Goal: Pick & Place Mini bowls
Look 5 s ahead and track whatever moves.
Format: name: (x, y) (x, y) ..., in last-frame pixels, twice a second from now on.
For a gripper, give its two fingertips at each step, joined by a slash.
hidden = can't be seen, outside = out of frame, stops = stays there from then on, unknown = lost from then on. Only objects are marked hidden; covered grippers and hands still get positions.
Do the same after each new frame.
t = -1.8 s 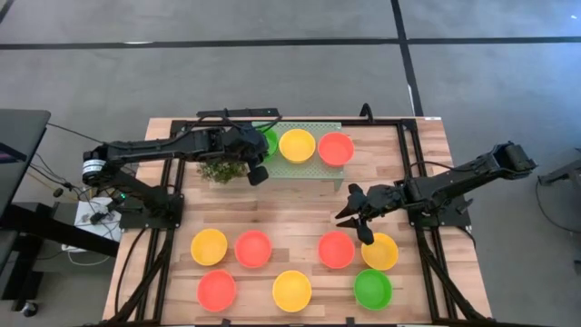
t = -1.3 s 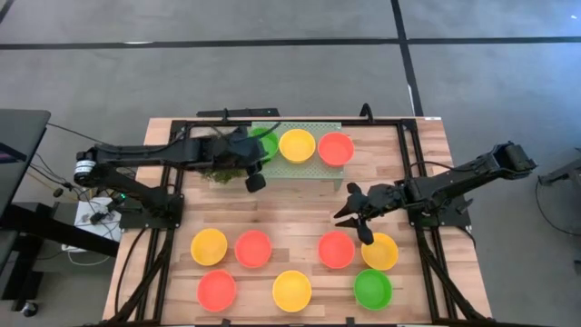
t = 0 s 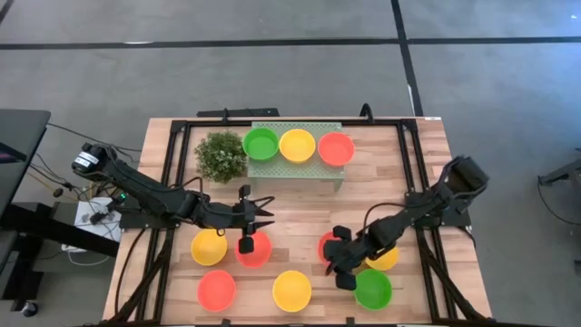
red mini bowl: (336, 250) (335, 244) (336, 213) (340, 167) (340, 142) (337, 143) (335, 146) stops
robot's left gripper: (274, 216)/(274, 222) (274, 216)/(275, 221) (274, 216)/(275, 221) (275, 216)/(275, 221) (275, 216)/(275, 221) (275, 215)/(275, 221) (275, 215)/(275, 221) (275, 215)/(275, 221) (275, 215)/(275, 221) (273, 227)/(274, 233) (284, 239)/(283, 245)
robot's right gripper: (329, 269)/(328, 262) (333, 264)/(333, 262) (336, 248)/(336, 248) (339, 185)/(339, 185) (342, 153)/(342, 153) (335, 162)/(335, 162) (332, 162)/(332, 161) (329, 164)/(329, 160) (326, 177)/(325, 171) (335, 220)/(334, 215) (344, 242)/(343, 238)

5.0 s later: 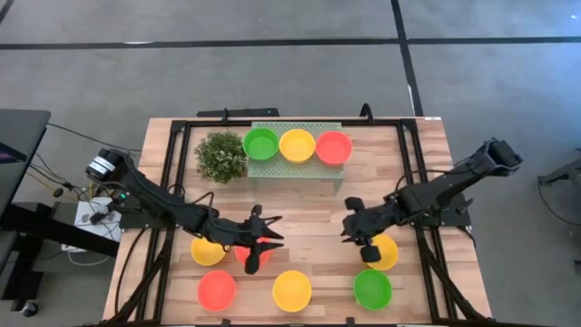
yellow mini bowl: (379, 252) (379, 252) (379, 252) (379, 252) (376, 250) (359, 245) (337, 231) (313, 166) (298, 143) stops
robot's right gripper: (344, 242)/(343, 238) (378, 232)/(378, 227) (376, 233)/(376, 228) (375, 232)/(376, 228) (376, 234)/(377, 230) (373, 235)/(373, 235) (338, 210)/(338, 209) (324, 138)/(324, 138) (304, 127)/(304, 127) stops

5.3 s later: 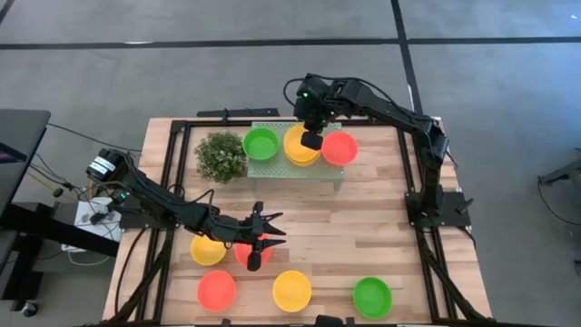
yellow mini bowl: (302, 144) (302, 146) (301, 152) (300, 157) (300, 158) (300, 158) (300, 158) (300, 158) (297, 157) (295, 155) (296, 151)
robot's left gripper: (286, 235)/(286, 241) (286, 235)/(286, 241) (286, 235)/(286, 241) (286, 235)/(286, 241) (286, 235)/(286, 241) (286, 235)/(285, 241) (287, 228)/(287, 228) (289, 213)/(289, 213) (289, 212)/(289, 212) (286, 222)/(286, 222) (284, 226)/(284, 226)
robot's right gripper: (305, 128)/(306, 127) (305, 131)/(305, 127) (306, 133)/(306, 132) (303, 141)/(303, 141) (301, 142)/(302, 139) (322, 138)/(322, 134) (337, 172)/(337, 172) (304, 192)/(304, 192) (290, 180)/(290, 180) (292, 173)/(292, 173) (293, 168)/(293, 168)

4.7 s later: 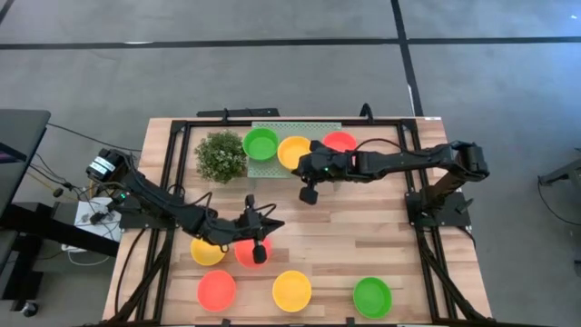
red mini bowl: (253, 249) (253, 249) (253, 249) (253, 249) (253, 249) (253, 248) (257, 246) (278, 247) (286, 243) (289, 243) (300, 235)
robot's left gripper: (284, 224)/(284, 224) (284, 226)/(284, 227) (276, 246)/(277, 251) (274, 251)/(275, 258) (260, 264)/(261, 270) (259, 263)/(260, 269) (261, 262)/(261, 264) (280, 264)/(280, 264) (282, 261)/(282, 261) (285, 258)/(284, 261) (290, 244)/(290, 254)
robot's right gripper: (292, 173)/(292, 173) (293, 169)/(293, 169) (322, 187)/(322, 187) (338, 214)/(338, 214) (328, 216)/(327, 215) (325, 223)/(323, 216) (319, 233)/(316, 225) (309, 253)/(305, 247) (301, 255)/(296, 249) (301, 254)/(301, 253) (314, 248)/(313, 247)

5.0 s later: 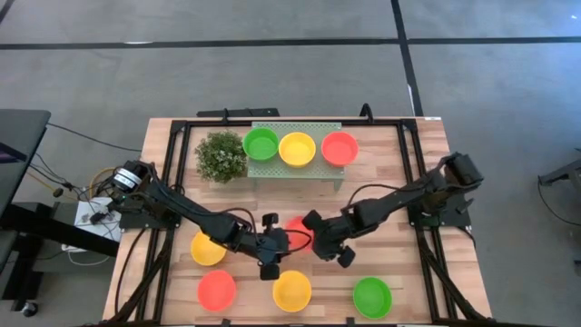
red mini bowl: (300, 235) (335, 188) (343, 149) (341, 144) (339, 148) stops
yellow mini bowl: (209, 247) (209, 247) (209, 247) (209, 247) (209, 247) (209, 247) (209, 247) (209, 247) (209, 247) (210, 244) (217, 234)
robot's left gripper: (290, 244)/(290, 254) (289, 242)/(290, 251) (290, 242)/(290, 251) (291, 243)/(291, 251) (291, 243)/(291, 251) (291, 243)/(291, 251) (292, 245)/(292, 253) (273, 235)/(274, 244) (226, 247)/(231, 252) (223, 252)/(228, 256) (227, 250)/(227, 250)
robot's right gripper: (314, 248)/(313, 247) (340, 208)/(340, 208) (344, 161)/(344, 161) (343, 160)/(343, 159) (342, 166)/(342, 166) (341, 164)/(340, 160) (336, 171)/(335, 165) (343, 218)/(341, 214) (337, 231)/(336, 228) stops

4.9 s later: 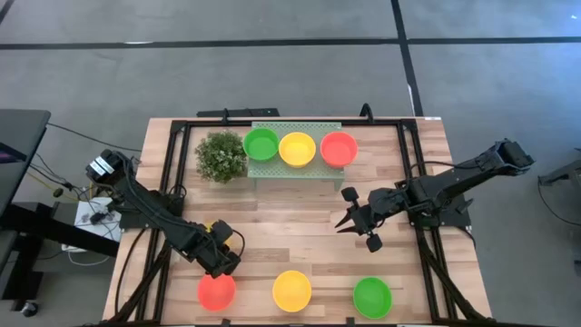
yellow mini bowl: (211, 241) (242, 208) (273, 175) (297, 148) stops
robot's left gripper: (226, 250)/(227, 251) (255, 249)/(255, 249) (289, 211)/(289, 211) (290, 160)/(290, 161) (290, 164)/(290, 164) (286, 164)/(286, 165) (291, 159)/(290, 164) (301, 187)/(300, 196) (286, 225)/(285, 234) (270, 252)/(268, 261) (266, 258)/(264, 267)
robot's right gripper: (337, 232)/(335, 228) (337, 231)/(335, 228) (337, 231)/(335, 228) (337, 231)/(335, 228) (336, 231)/(334, 228) (336, 231)/(334, 228) (336, 231)/(334, 228) (330, 233)/(329, 230) (319, 279)/(316, 276) (304, 304)/(300, 300) (313, 307)/(304, 298)

